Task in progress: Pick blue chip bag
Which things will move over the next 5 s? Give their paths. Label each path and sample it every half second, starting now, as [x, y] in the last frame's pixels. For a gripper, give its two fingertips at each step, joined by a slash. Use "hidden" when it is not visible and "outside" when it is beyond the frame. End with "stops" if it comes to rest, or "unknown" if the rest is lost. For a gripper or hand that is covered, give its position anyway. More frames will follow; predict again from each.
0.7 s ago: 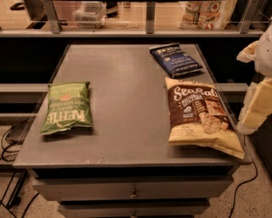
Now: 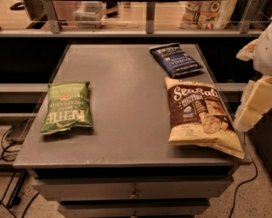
robot gripper: [241, 129]/[238, 116] [214, 107]/[214, 96] [199, 94]/[199, 85] [189, 86]/[189, 79] [180, 78]/[180, 72] [170, 74]/[171, 67] [165, 70]/[167, 64] [162, 69]/[165, 62] [162, 68]/[164, 62] [164, 65]/[166, 61] [170, 60]/[171, 58]

